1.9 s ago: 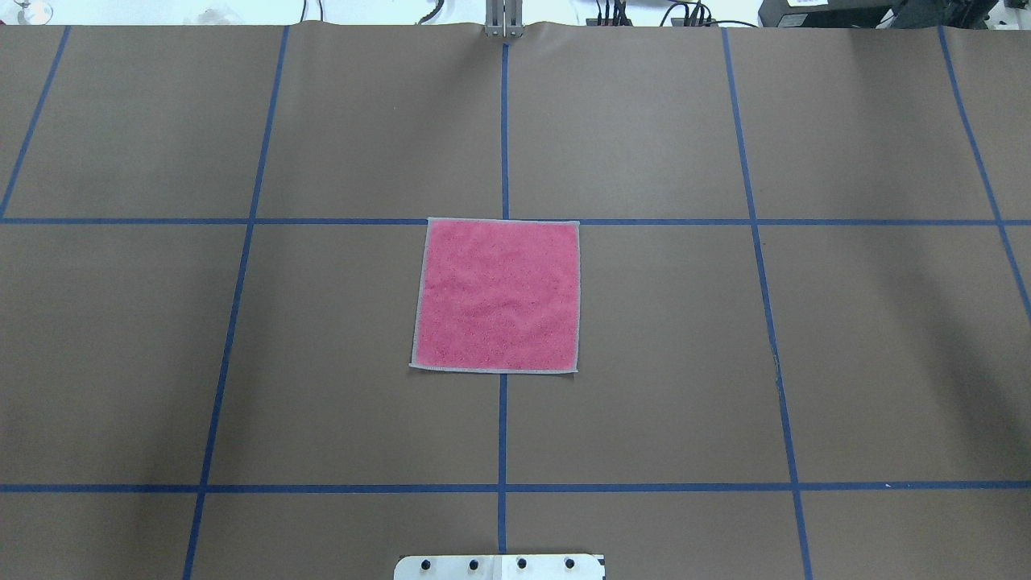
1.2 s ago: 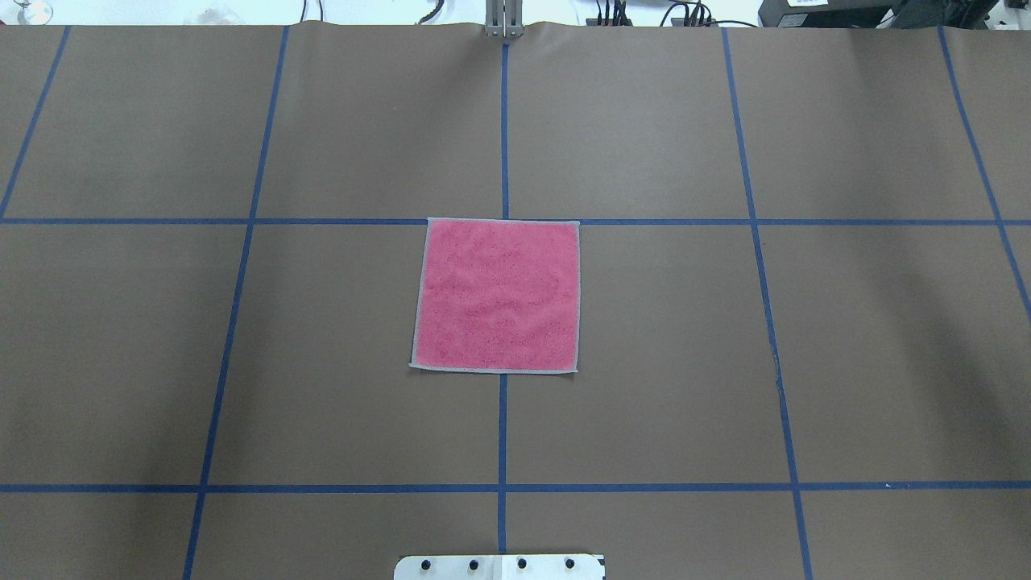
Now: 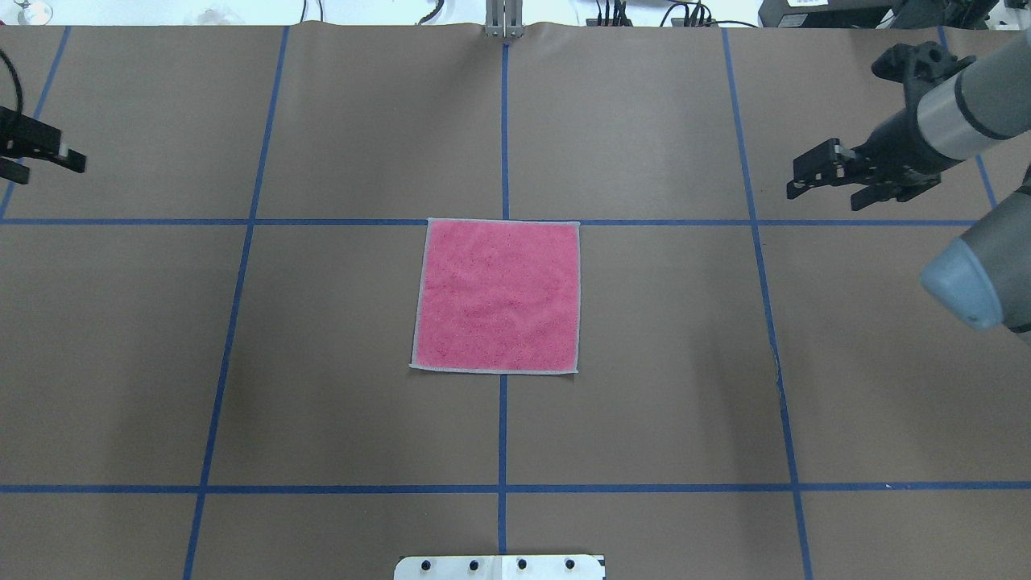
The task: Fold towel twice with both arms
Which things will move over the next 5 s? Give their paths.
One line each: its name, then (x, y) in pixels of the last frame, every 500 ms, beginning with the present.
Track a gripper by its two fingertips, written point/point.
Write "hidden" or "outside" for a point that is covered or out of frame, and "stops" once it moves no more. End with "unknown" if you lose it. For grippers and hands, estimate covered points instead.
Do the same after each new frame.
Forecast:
robot's left gripper: (34, 180)/(86, 169) (227, 214)/(279, 181) (343, 257)/(391, 217) (408, 313)/(452, 274) (405, 339)/(449, 303) (407, 357)/(450, 325) (411, 360)/(447, 334) (413, 355)/(442, 335) (403, 358)/(434, 338) (406, 363)/(437, 342) (410, 364)/(441, 344)
robot's right gripper: (789, 194)/(848, 205) (659, 218)/(717, 246) (595, 248)/(645, 288) (565, 273)/(607, 319) (550, 305)/(585, 354) (548, 316)/(584, 365) stops

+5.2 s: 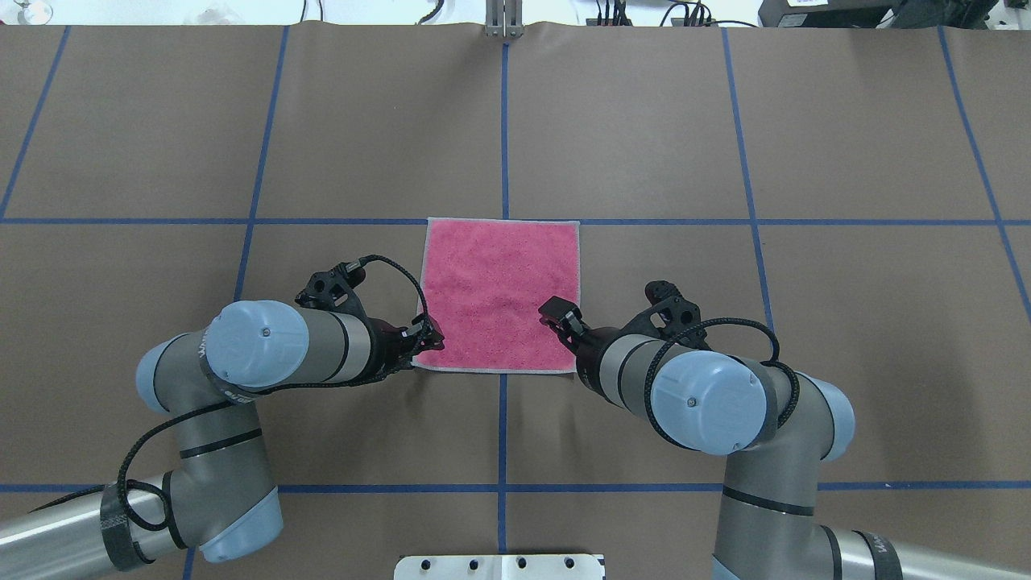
robot's right gripper: (546, 319)/(583, 368) (546, 319)/(584, 368) (547, 319)/(584, 367) (550, 322)/(588, 370) (558, 349)/(597, 393) (558, 356)/(592, 394) (561, 364)/(573, 379) (561, 363)/(577, 380) (563, 363)/(580, 382) (568, 365)/(574, 372) (571, 361)/(571, 361)

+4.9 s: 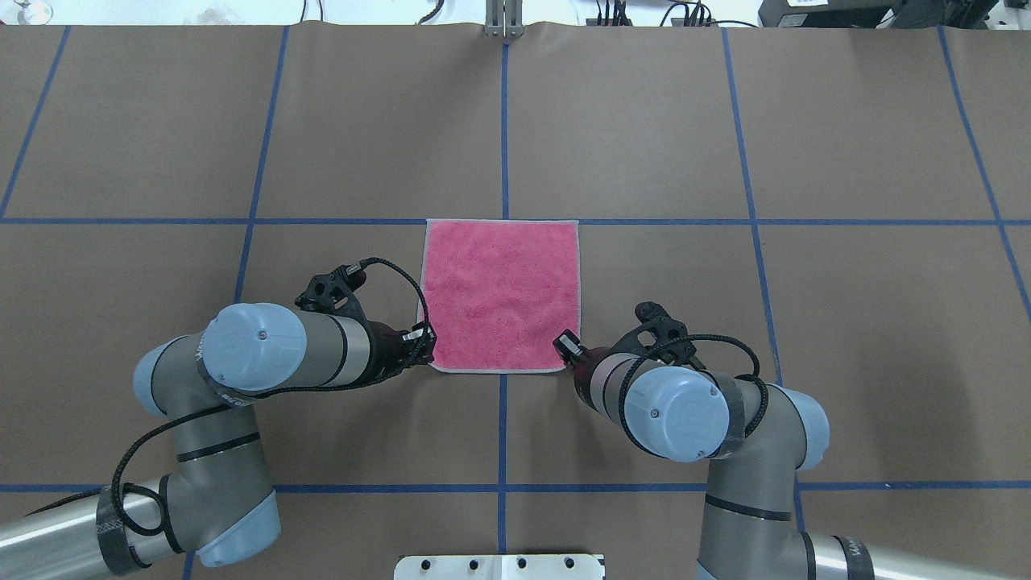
robot's left gripper: (431, 358)/(432, 357) (437, 365)/(438, 364) (440, 369)/(440, 369) (439, 336)/(440, 335) (434, 305)/(434, 305) (430, 286)/(431, 286) (427, 283)/(427, 283) (431, 281)/(432, 281) (438, 274)/(439, 274) (426, 264)/(436, 256) (398, 256)/(437, 224)
robot's right gripper: (571, 363)/(571, 363) (574, 357)/(574, 357) (582, 366)/(582, 366) (578, 324)/(578, 324) (581, 295)/(581, 295) (583, 274)/(583, 274) (582, 268)/(582, 268) (580, 266)/(580, 266) (583, 263)/(583, 263) (566, 241)/(581, 255) (560, 199)/(605, 237)

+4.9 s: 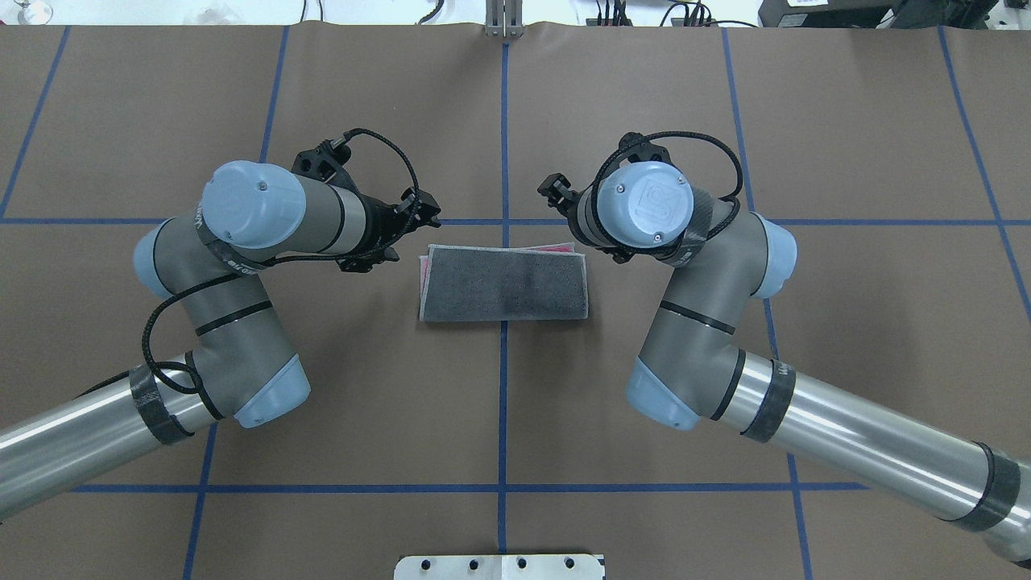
robot's left gripper: (400, 255)/(437, 225) (398, 276)/(443, 241) (410, 296)/(455, 262) (405, 312)/(446, 280) (417, 324)/(451, 297) (425, 327)/(455, 303) (428, 325)/(451, 306) (425, 329)/(450, 302) (423, 328)/(445, 298) (421, 321)/(440, 290) (425, 318)/(438, 296)
robot's right gripper: (556, 205)/(598, 242) (607, 175)/(660, 200) (705, 139)/(765, 144) (740, 131)/(801, 128) stops

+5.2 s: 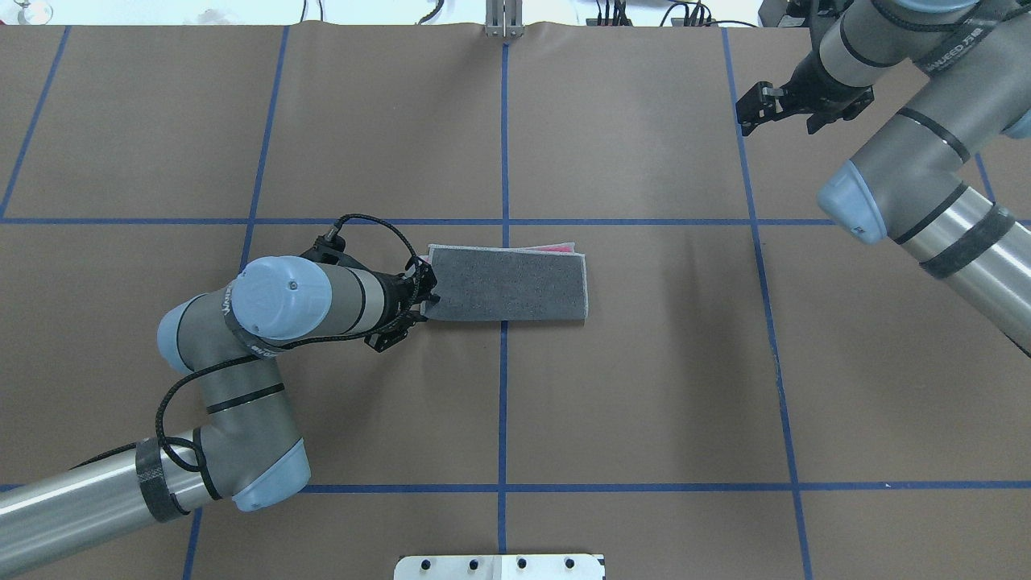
pink and gray towel: (503, 284) (506, 284) (483, 278) (449, 281) (439, 284) (459, 285) (470, 286) stops
robot's left gripper: (426, 318)/(437, 297) (432, 304)/(433, 303) (408, 269)/(409, 269) (355, 273)/(355, 273) (381, 271)/(382, 270) (450, 259)/(450, 258) (490, 283)/(491, 282) (491, 295)/(505, 286) (468, 299)/(517, 272) (355, 290)/(417, 283) (161, 250)/(226, 261)
robot's right gripper: (745, 132)/(805, 130) (746, 133)/(807, 131) (750, 137)/(810, 134) (749, 136)/(810, 134) (749, 136)/(810, 133) (748, 135)/(809, 133) (749, 136)/(809, 133) (749, 136)/(810, 134) (755, 137)/(815, 135) (859, 120)/(922, 112) (1026, 143)/outside

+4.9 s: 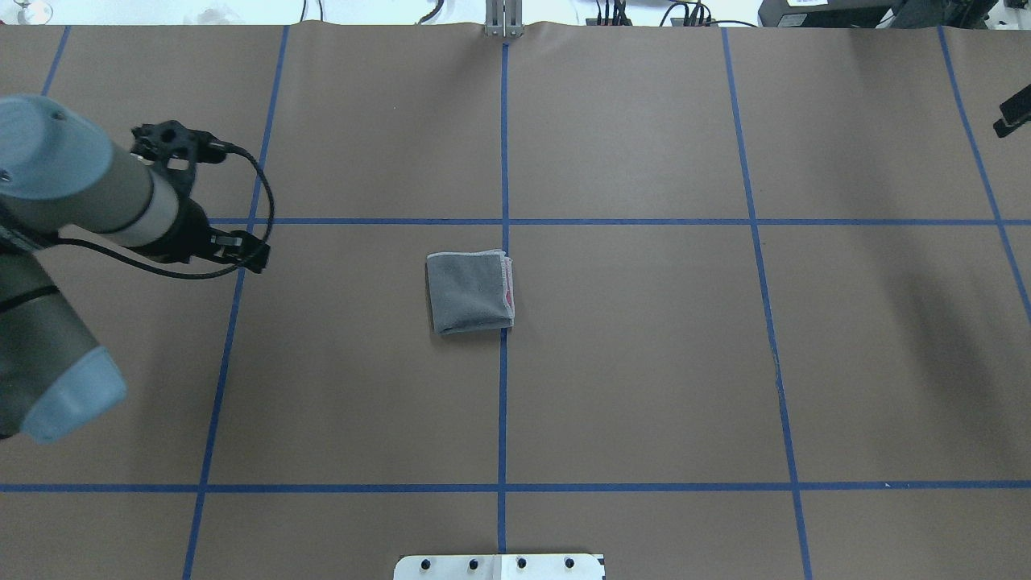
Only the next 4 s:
robot's left gripper: (196, 259)/(261, 268) outside/(40, 233) outside outside outside outside stops
robot's right gripper: (1000, 133)/outside outside outside outside outside outside outside outside outside

